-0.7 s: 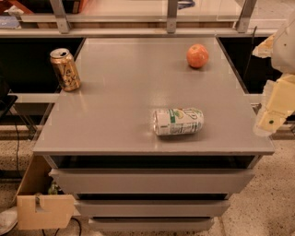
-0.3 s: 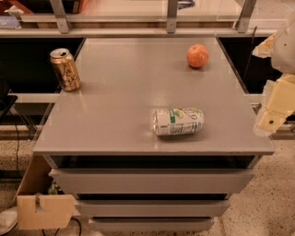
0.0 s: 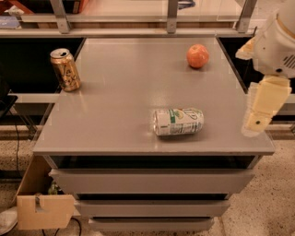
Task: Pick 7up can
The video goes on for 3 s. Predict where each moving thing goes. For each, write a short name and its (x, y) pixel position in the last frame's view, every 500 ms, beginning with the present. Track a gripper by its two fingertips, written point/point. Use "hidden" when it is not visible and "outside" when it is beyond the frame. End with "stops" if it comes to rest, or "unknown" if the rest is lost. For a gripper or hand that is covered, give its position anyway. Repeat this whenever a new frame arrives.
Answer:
white and green 7up can: (178, 122) (178, 122) (178, 122) (178, 122) (178, 122) (176, 113) (175, 100)
robot gripper: (249, 135)/(247, 106) (223, 141)/(219, 111) (208, 142)/(202, 113) (197, 139)/(192, 114) (187, 137)/(182, 114) (184, 127)/(181, 110) (183, 114)/(181, 97)

